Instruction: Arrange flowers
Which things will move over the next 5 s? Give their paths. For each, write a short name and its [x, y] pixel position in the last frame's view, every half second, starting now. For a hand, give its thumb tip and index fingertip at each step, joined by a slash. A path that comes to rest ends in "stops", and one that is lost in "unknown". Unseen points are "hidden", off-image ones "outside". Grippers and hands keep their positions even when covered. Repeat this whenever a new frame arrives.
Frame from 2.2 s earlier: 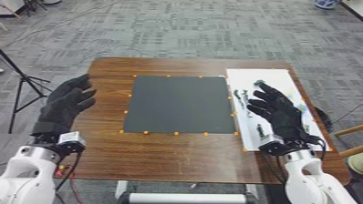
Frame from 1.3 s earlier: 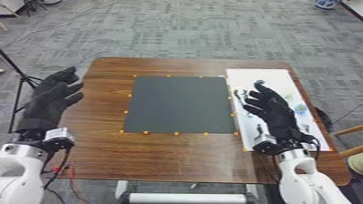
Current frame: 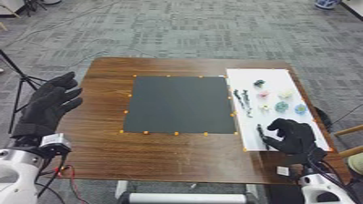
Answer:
left hand: [62, 90]/[74, 74] [62, 90]/[73, 74] [60, 90]/[72, 75] [59, 90]/[70, 74] [59, 89]/[71, 73] [59, 87]/[71, 72] [58, 87]/[70, 71] [59, 87]/[71, 72] [60, 87]/[71, 72] [60, 87]/[72, 72] [60, 82]/[72, 68]
right hand: [264, 139]/[268, 128] [263, 139]/[270, 130] [258, 136]/[266, 131] [266, 131]/[277, 126] [259, 135]/[269, 130] [260, 140]/[272, 134] [260, 142]/[274, 136] [256, 139]/[267, 132] [255, 141]/[262, 134] [250, 141]/[256, 134] [228, 124]/[233, 118]

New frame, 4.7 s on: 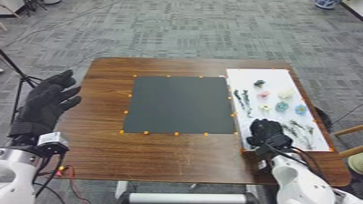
left hand: [60, 87]/[72, 72] [61, 80]/[73, 65] [65, 61]/[77, 47] [87, 51]/[100, 37] [97, 48]/[111, 34] [102, 47]/[116, 33] [104, 46]/[118, 32] [97, 48]/[111, 34] [84, 51]/[99, 36] [78, 53]/[93, 37] [78, 53]/[92, 37]
right hand: [248, 140]/[253, 134] [215, 113]/[220, 107] [167, 114]/[170, 107] [147, 118]/[149, 111] [141, 120]/[144, 112] [137, 120]/[140, 113] [135, 121]/[139, 114] [138, 123]/[140, 116] [143, 127]/[142, 121] [143, 133]/[140, 127] [140, 141]/[134, 136]

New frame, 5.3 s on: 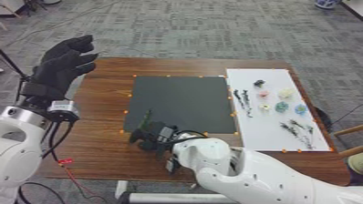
left hand: [77, 53]/[92, 37] [81, 53]/[95, 38] [81, 53]/[95, 37] [79, 53]/[94, 38] [78, 54]/[92, 39] [76, 55]/[90, 40] [74, 60]/[88, 45] [73, 69]/[86, 54] stops
right hand: [138, 146]/[131, 141] [132, 138]/[126, 131] [134, 136]/[131, 130] [134, 137]/[131, 131] [134, 137]/[130, 131] [134, 138]/[130, 132] [182, 105]/[180, 96] [289, 92]/[311, 82] [290, 136]/[308, 131] [307, 137]/[320, 134] [310, 141]/[320, 136]

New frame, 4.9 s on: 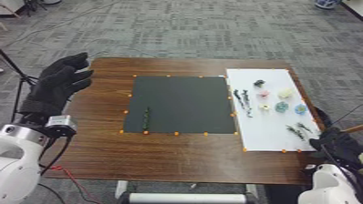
branched green sprig: [304, 135] [304, 135] [302, 134] [264, 121] [216, 105] [183, 110] [176, 114] stops
left hand: [73, 69]/[87, 55] [70, 69]/[83, 56] [68, 70]/[81, 56] [66, 68]/[79, 54] [64, 64]/[77, 51] [65, 63]/[78, 49] [68, 64]/[82, 51] [39, 65]/[57, 51] [23, 87]/[41, 74] [27, 91]/[44, 78] [30, 90]/[47, 77]
right hand: [310, 142]/[321, 137] [308, 139]/[318, 136] [304, 138]/[312, 135] [267, 124]/[273, 120] [220, 107]/[226, 102] [187, 108]/[191, 103] [179, 112]/[183, 106] [172, 103]/[178, 95] [206, 103]/[200, 94] [210, 125]/[202, 124] [197, 132]/[190, 131]

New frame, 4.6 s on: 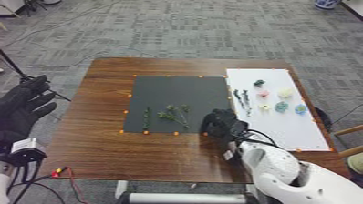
forked dark green stem: [243, 101] [243, 101] [243, 101] [243, 101] [243, 101] [243, 101] [243, 102] [242, 103] [236, 106] [222, 111] [211, 116]
left hand: [29, 91]/[46, 78] [31, 90]/[48, 77] [33, 90]/[50, 77] [33, 91]/[50, 78] [34, 91]/[50, 78] [34, 91]/[50, 78] [34, 91]/[50, 78] [34, 90]/[51, 77] stops
right hand: [209, 130]/[201, 131] [194, 133]/[187, 131] [186, 134]/[180, 131] [209, 114]/[210, 106] [233, 101]/[246, 92] [238, 106]/[254, 98] [239, 110]/[251, 102] [241, 112]/[247, 104] [235, 115]/[239, 107] [219, 118]/[223, 111] [206, 121]/[210, 114]

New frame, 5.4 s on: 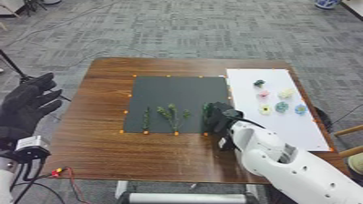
teal flower: [282, 107] [282, 107] [282, 107] [282, 107] hidden hidden hidden hidden hidden hidden [273, 106]
left hand: [36, 88]/[53, 75] [36, 88]/[52, 75] [36, 88]/[53, 75] [36, 88]/[52, 75] [35, 88]/[52, 76] [34, 89]/[51, 76] [33, 88]/[49, 75] [30, 85]/[47, 72] [28, 79]/[45, 66] [38, 51]/[56, 37] [44, 40]/[62, 25]
right hand: [206, 121]/[210, 114] [205, 121]/[210, 114] [205, 122]/[212, 112] [216, 117]/[225, 108] [263, 102]/[273, 85] [264, 114]/[271, 101] [260, 115]/[265, 104] [253, 114]/[255, 104] [236, 108]/[236, 100] [176, 87]/[173, 80] [119, 108]/[115, 101]

